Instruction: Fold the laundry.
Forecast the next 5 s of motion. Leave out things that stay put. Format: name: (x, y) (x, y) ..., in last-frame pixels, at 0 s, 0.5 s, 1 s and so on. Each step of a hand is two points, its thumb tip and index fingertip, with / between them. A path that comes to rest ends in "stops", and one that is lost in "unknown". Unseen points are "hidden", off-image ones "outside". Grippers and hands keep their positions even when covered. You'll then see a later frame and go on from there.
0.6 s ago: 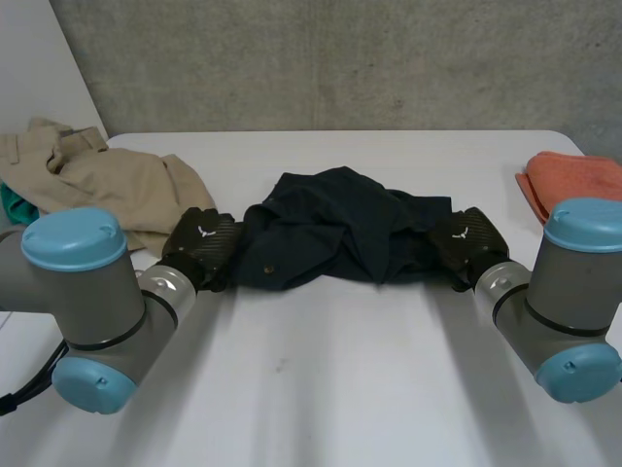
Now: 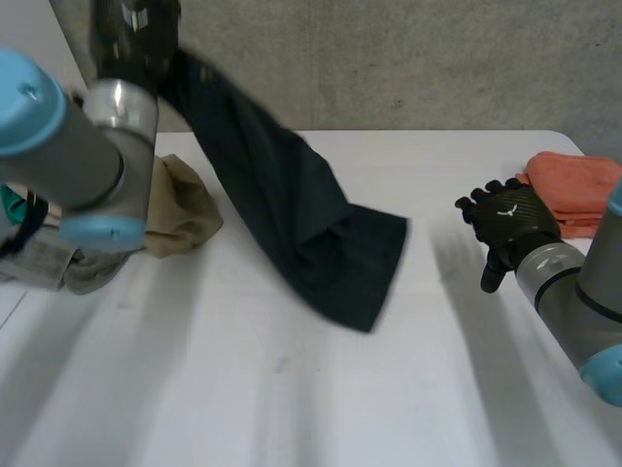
dark navy shorts: (290, 206) (306, 231) (322, 256) (323, 262) (317, 264) (343, 263) (353, 220) (297, 95) (325, 249) (325, 252) (332, 286)
left robot hand: (165, 73)/(177, 54) (171, 181)/(188, 132) (177, 290)/(199, 210) (173, 317)/(189, 237) (157, 282)/(177, 198) (194, 265)/(212, 212) (234, 255)/(249, 233) outside (213, 322)/(231, 279) (208, 332)/(229, 292) (193, 358)/(224, 321)
right robot hand: (488, 288)/(459, 203) (446, 273)/(405, 199) (405, 258)/(351, 195) (353, 223)/(331, 196) (341, 202)/(326, 179) (383, 172)/(365, 150) (428, 146)/(405, 125) outside (452, 312)/(427, 271) (452, 325)/(425, 281) (481, 352)/(444, 316)

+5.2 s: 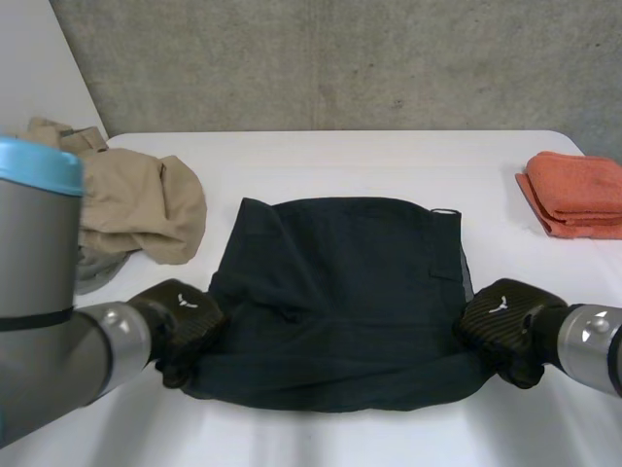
dark navy shorts: (336, 309) (333, 270) (330, 232) (330, 218) (331, 218) (338, 237) (349, 268) (360, 300) (358, 309) stops
left robot hand: (180, 382)/(220, 342) (192, 330)/(219, 290) (203, 279)/(219, 237) (210, 286)/(226, 246) (211, 295)/(230, 260) (216, 291)/(237, 258) (223, 296)/(251, 262) (231, 302)/(264, 267) (234, 307)/(269, 268) (237, 270)/(267, 237) (224, 283)/(245, 259)
right robot hand: (503, 375)/(461, 337) (476, 334)/(442, 298) (449, 293)/(423, 259) (436, 284)/(413, 250) (434, 292)/(410, 258) (448, 301)/(420, 267) (470, 313)/(437, 278) (492, 325)/(455, 290) (492, 355)/(450, 314) (502, 365)/(456, 319) (499, 369)/(452, 320)

